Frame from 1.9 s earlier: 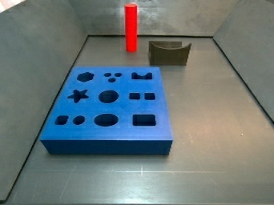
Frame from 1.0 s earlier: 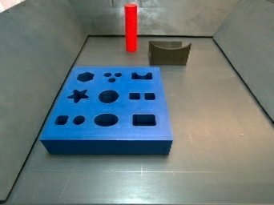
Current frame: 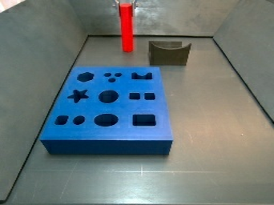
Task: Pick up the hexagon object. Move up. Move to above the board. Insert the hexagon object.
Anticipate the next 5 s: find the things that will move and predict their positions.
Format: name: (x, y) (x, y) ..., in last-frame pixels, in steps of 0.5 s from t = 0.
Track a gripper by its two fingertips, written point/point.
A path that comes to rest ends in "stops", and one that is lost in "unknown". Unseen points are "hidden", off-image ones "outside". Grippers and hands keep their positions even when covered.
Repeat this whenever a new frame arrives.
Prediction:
red hexagonal peg: (127, 28) (127, 21) (128, 15) (129, 9) (131, 4) (129, 6) (131, 8) (134, 11) (120, 14) (107, 17) (91, 28)
gripper: (133, 16)/(122, 16) (132, 17)/(121, 17) (132, 4)/(121, 4) outside outside outside outside outside outside outside (100, 10)/(81, 7)

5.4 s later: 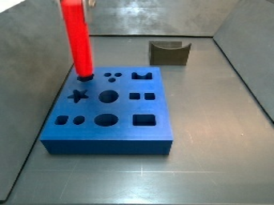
red hexagonal peg: (77, 38) (77, 42) (78, 44) (80, 43) (79, 45) (74, 50) (74, 53) (77, 54) (79, 59) (80, 66) (81, 66)
blue board with shaped holes: (110, 109) (110, 109) (110, 109) (109, 108) (108, 107) (106, 107) (107, 107) (109, 108) (113, 111) (117, 116) (118, 116)
gripper: (88, 23)/(70, 20) (87, 29)/(69, 26) (87, 29)/(70, 27) (92, 26)/(75, 24) (93, 25)/(76, 23) (86, 33)/(69, 32) (82, 37)/(65, 38) (88, 37)/(71, 37) (88, 46)/(71, 46) (89, 56)/(72, 57) (91, 55)/(74, 57)

